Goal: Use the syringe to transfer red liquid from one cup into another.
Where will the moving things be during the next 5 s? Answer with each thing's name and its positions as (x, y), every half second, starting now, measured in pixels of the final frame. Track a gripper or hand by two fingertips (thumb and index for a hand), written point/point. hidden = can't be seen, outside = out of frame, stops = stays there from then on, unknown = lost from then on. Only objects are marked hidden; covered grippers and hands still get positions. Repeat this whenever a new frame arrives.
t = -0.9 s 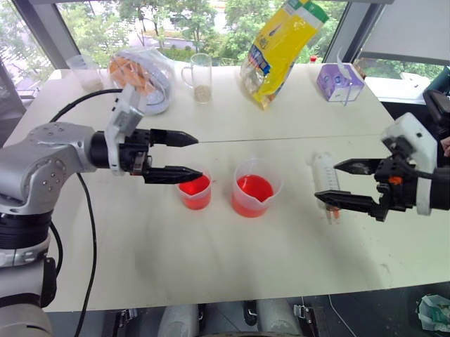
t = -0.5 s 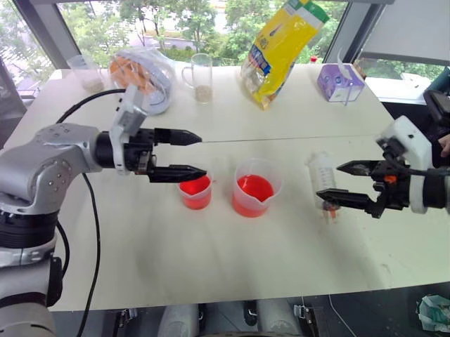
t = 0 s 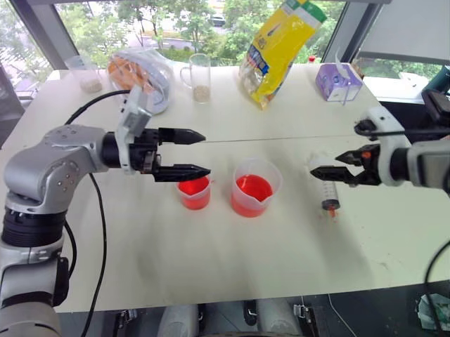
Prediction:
clear plastic syringe: (326, 183) (326, 183) (327, 168) (308, 112) (270, 124) (256, 162) (253, 166) (252, 166) (251, 163) (252, 160) (248, 160)
left gripper: (206, 138)/(211, 171) (207, 142)/(214, 175) (209, 141)/(216, 174) (219, 129)/(223, 163) (228, 119)/(230, 153) (238, 118)/(241, 151) (255, 125)/(257, 155) (256, 134)/(257, 145) (256, 132)/(257, 137) (257, 126)/(257, 130) (251, 112)/(253, 125)
right gripper: (335, 159)/(309, 172) (329, 167)/(306, 180) (322, 155)/(310, 166) (311, 108)/(291, 115) (279, 120)/(251, 132) (261, 153)/(240, 165) (259, 155)/(238, 170) (257, 157)/(236, 171) stops

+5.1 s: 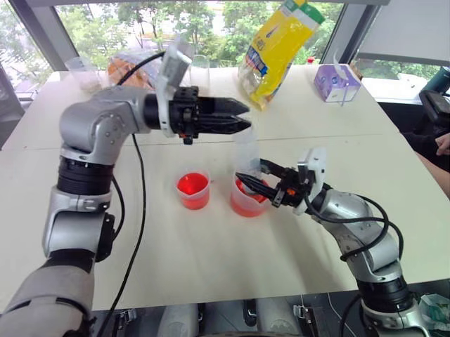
clear plastic syringe: (247, 160) (251, 145) (202, 84) (184, 131) (182, 134) (182, 138) (182, 144) (182, 136) (191, 116) (247, 73) (320, 140)
left gripper: (250, 110)/(252, 124) (210, 84)/(215, 110) (151, 10)/(159, 27) (155, 23)/(162, 48) (174, 79)/(180, 96) (178, 93)/(181, 98) (180, 106)/(181, 111) (175, 85)/(182, 103) (162, 68)/(171, 91) (160, 93)/(168, 118) (189, 128)/(195, 159)
right gripper: (255, 158)/(235, 173) (257, 142)/(236, 157) (211, 92)/(184, 108) (191, 129)/(171, 146) (190, 132)/(169, 150) (190, 135)/(170, 154) (188, 136)/(168, 154) (188, 129)/(167, 147) (199, 108)/(175, 124) (255, 67)/(231, 72) (316, 131)/(304, 136)
human hand: (436, 140)/(437, 154) (439, 143)/(441, 157) (439, 142)/(441, 156) (437, 140)/(439, 155) (438, 141)/(439, 155) (437, 140)/(438, 154) (439, 159)/(418, 138) (432, 153)/(418, 143) (431, 150)/(420, 149) outside outside

